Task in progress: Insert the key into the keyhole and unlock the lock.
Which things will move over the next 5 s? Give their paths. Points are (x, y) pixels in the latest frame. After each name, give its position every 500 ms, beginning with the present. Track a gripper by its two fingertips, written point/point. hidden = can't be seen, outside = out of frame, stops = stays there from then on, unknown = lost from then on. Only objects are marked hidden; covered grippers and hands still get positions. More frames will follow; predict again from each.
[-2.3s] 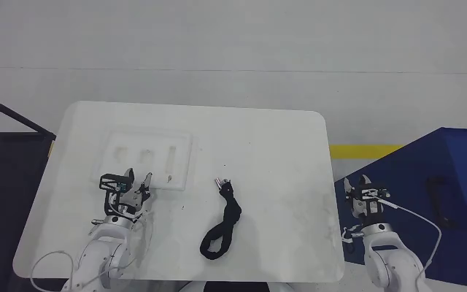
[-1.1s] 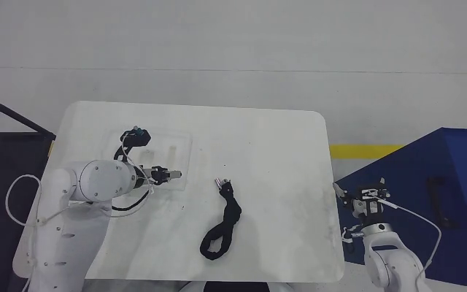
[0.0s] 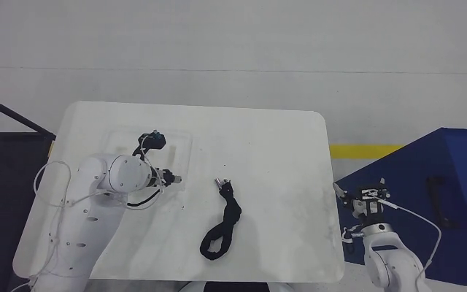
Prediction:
small metal key: hidden hidden hidden hidden (161, 170) (159, 173) (153, 174) (149, 174) stops
robot's left gripper: (155, 176)/(183, 179) (169, 177)/(170, 177) (162, 176)/(173, 177) (168, 176)/(177, 177) (164, 174)/(164, 174) (157, 169)/(158, 169) (144, 173)/(144, 173) stops
robot's right gripper: (331, 185)/(378, 179) (331, 185)/(378, 179) (331, 185)/(378, 179) (331, 185)/(378, 179) (331, 185)/(378, 179) (331, 185)/(378, 179) (331, 185)/(378, 179) (331, 185)/(378, 179) (265, 207)/(308, 182) (240, 223)/(277, 191) (211, 211)/(249, 190)

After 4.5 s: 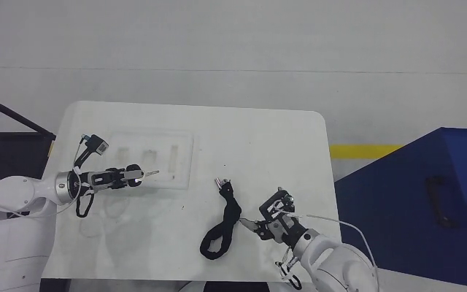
black chain lock: (223, 221) (223, 221) (222, 221) (222, 221) (219, 219) (212, 214) (215, 218) (214, 220) (214, 220) (215, 217) (218, 212)
robot's right gripper: (240, 223)/(277, 191) (211, 211)/(249, 190) (207, 212)/(245, 191) (217, 204)/(237, 193) (219, 192)/(220, 192) (210, 202)/(211, 201) (216, 205)/(217, 204) (213, 209)/(215, 208) (213, 209)/(215, 208) (213, 209)/(215, 208) (223, 201)/(224, 200)

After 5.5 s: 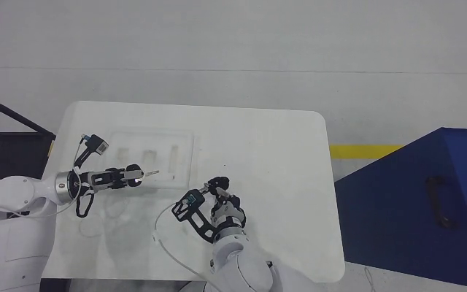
small metal key: (149, 174) (159, 192) (173, 206) (184, 209) (187, 204) (184, 194) (176, 187) (166, 185) (169, 195) (179, 196) (180, 193)
black chain lock: (221, 207) (219, 207) (218, 207) (217, 208) (218, 207) (219, 206) (215, 203) (210, 200) stops
robot's left gripper: (144, 173)/(144, 173) (165, 199)/(165, 199) (170, 203)/(170, 203) (185, 210)/(185, 210) (188, 203)/(188, 203) (181, 196)/(181, 196) (169, 185)/(169, 185) (163, 183)/(163, 183) (165, 195)/(166, 195) (174, 196)/(174, 196) (177, 194)/(177, 194)
robot's right gripper: (221, 192)/(222, 191) (222, 198)/(223, 197) (219, 197)/(220, 196) (215, 197)/(216, 197) (221, 193)/(222, 192) (221, 190)/(223, 190) (214, 191)/(215, 190) (208, 187)/(209, 187) (212, 189)/(213, 188) (210, 190)/(211, 189) (208, 191)/(209, 191)

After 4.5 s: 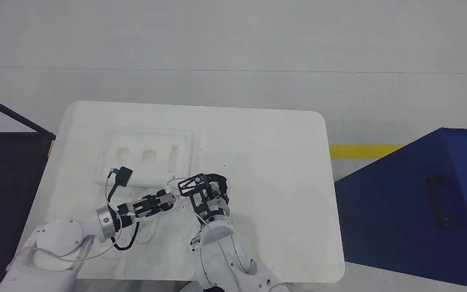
small metal key: (179, 196) (180, 193) (180, 193) (180, 193) (180, 193) (178, 193) (177, 193) (176, 192) (177, 191) (182, 191) (184, 188)
robot's left gripper: (174, 196)/(174, 196) (177, 194)/(177, 194) (177, 193)/(177, 193) (177, 194)/(178, 194) (178, 194)/(178, 194) (178, 192)/(178, 192) (178, 191)/(178, 191) (178, 191)/(178, 191) (180, 189)/(180, 189) (184, 189)/(184, 189) (185, 186)/(185, 186)
robot's right gripper: (210, 190)/(211, 189) (208, 191)/(209, 191) (207, 192)/(208, 191) (207, 192)/(208, 191) (206, 193)/(207, 192) (204, 193)/(206, 192) (203, 193)/(204, 192) stops

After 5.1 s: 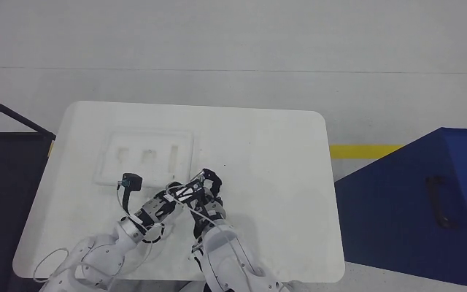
small metal key: (185, 187) (184, 187) (185, 199) (190, 208) (187, 208) (194, 208) (195, 215) (194, 220) stops
robot's left gripper: (185, 186)/(185, 186) (183, 183)/(183, 183) (185, 193)/(186, 194) (192, 207)/(192, 208) (188, 207)/(188, 207) (194, 209)/(194, 209) (186, 198)/(206, 220) (94, 179)/(143, 204) (71, 174)/(117, 192) stops
robot's right gripper: (200, 194)/(201, 194) (205, 192)/(206, 191) (205, 192)/(206, 192) (206, 194)/(207, 193) (204, 195)/(205, 194) (223, 188)/(225, 188) (228, 190)/(230, 189) (231, 192)/(232, 191) (217, 193)/(241, 187) (215, 178)/(264, 179) (215, 178)/(264, 179)

